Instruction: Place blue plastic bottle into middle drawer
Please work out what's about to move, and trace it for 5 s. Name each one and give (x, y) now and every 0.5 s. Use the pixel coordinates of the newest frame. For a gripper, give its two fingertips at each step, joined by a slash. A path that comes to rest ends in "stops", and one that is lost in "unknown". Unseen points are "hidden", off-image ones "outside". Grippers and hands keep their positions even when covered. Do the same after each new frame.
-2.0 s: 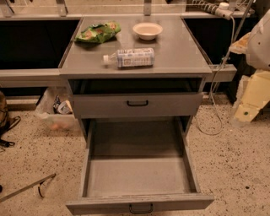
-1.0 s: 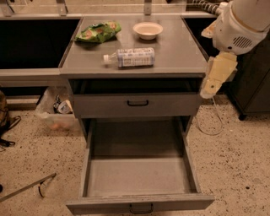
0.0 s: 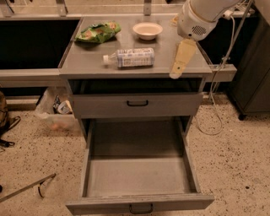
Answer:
clear plastic bottle with blue label: (130, 58) (130, 58) (130, 58) (130, 58) (130, 58) (130, 58) (130, 58) (131, 56) (141, 38) (153, 23) (159, 24)
robot gripper: (174, 77)/(173, 68) (163, 71)/(161, 61) (149, 65)/(147, 55) (138, 64)/(137, 54) (135, 67)/(134, 56) (134, 70)/(133, 57) (133, 72)/(132, 58) (132, 66)/(132, 52) (142, 49)/(140, 31) (152, 37)/(151, 12) (158, 40)/(159, 9)

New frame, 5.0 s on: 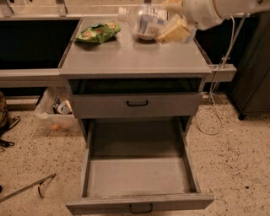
clear plastic bottle with blue label: (159, 24) (165, 77) (163, 83) (162, 94) (160, 123) (156, 136) (153, 144) (152, 150) (152, 155) (151, 159) (148, 161)
robot gripper: (158, 40)/(159, 9) (164, 89)/(163, 65) (162, 94)/(161, 71) (161, 106)/(161, 83) (159, 133)/(160, 113) (155, 146)/(156, 127) (152, 154)/(153, 135) (152, 158)/(153, 141) (151, 163)/(152, 147) (149, 167)/(151, 151) (147, 167)/(148, 153)

